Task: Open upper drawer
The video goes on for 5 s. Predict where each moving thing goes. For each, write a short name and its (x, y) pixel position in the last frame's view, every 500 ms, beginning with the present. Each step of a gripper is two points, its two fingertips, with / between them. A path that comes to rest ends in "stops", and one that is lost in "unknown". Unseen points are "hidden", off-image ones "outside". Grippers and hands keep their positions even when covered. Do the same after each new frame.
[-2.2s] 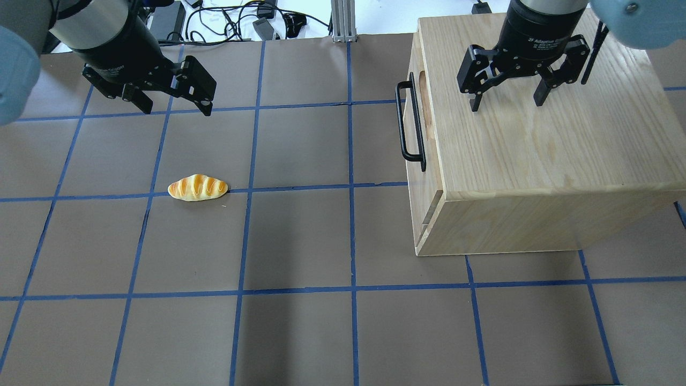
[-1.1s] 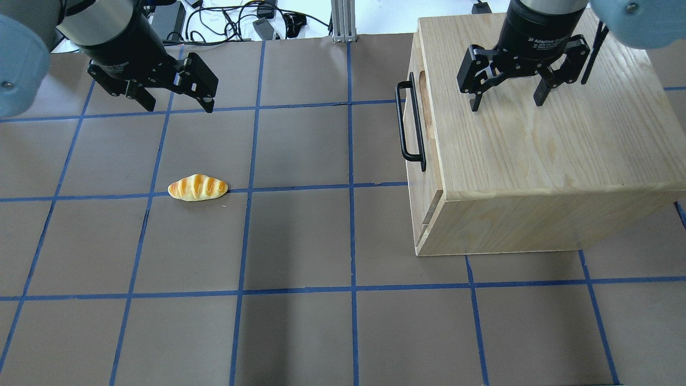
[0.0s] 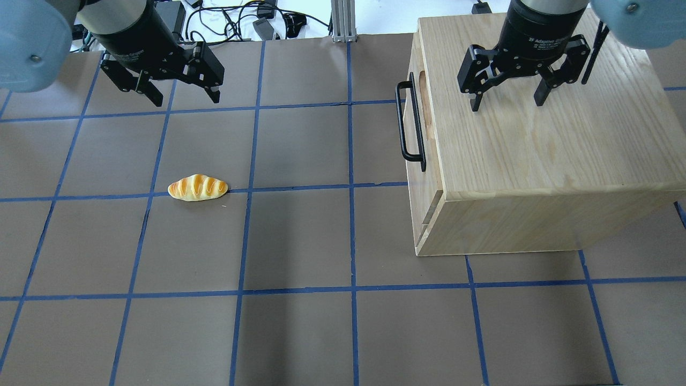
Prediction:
robot's left gripper: (163, 102)/(216, 98) (195, 98)/(246, 91) (286, 103)/(332, 90) (341, 120)/(387, 104) (357, 131)/(401, 114) (364, 135)/(408, 118) (364, 136)/(407, 121) (359, 133)/(403, 118) (355, 132)/(398, 119) stops

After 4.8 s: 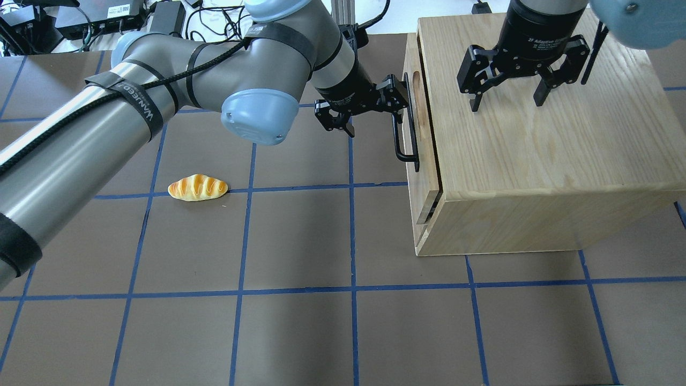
wooden upper drawer with black handle: (512, 131) (501, 131) (482, 131) (463, 132) (444, 132) (423, 133) (404, 133) (397, 133) stops
robot's left gripper: (354, 133)/(398, 120) (344, 129)/(387, 117) (329, 125)/(371, 115) (312, 127)/(354, 119) (291, 126)/(333, 118) (272, 128)/(313, 121) (251, 126)/(293, 119) (229, 120)/(272, 112) (161, 110)/(215, 109) (144, 108)/(202, 109) (140, 105)/(198, 106)

